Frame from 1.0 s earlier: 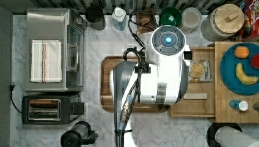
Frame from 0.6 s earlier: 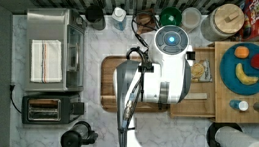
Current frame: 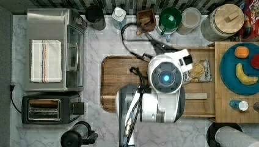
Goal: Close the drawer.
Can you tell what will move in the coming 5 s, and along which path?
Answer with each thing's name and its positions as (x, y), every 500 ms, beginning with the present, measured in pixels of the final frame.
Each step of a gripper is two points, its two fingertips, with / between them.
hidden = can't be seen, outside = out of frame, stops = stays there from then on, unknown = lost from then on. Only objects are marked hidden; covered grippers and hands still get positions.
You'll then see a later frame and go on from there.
wooden drawer with black handle: (193, 82) (193, 82) (193, 82) (193, 82) (193, 82) (194, 82) (203, 82) (215, 82) (230, 82) (236, 82) (236, 82)
bag of potato chips: (193, 72) (193, 72) (193, 72) (193, 72) (193, 72) (195, 72) (203, 72) (214, 72) hidden hidden hidden
pale wooden block: (195, 96) (195, 96) (195, 96) (195, 96) (195, 96) (197, 96) (205, 96) (216, 96) hidden hidden hidden
gripper: (166, 65)/(153, 59) (154, 78)/(137, 74) (139, 77)/(134, 77) (141, 79)/(138, 79) (148, 85)/(145, 86) (158, 86)/(155, 86) (166, 84)/(162, 85) (177, 81)/(174, 82) (195, 82)/(192, 82) (200, 80)/(197, 80) (200, 78)/(197, 78)

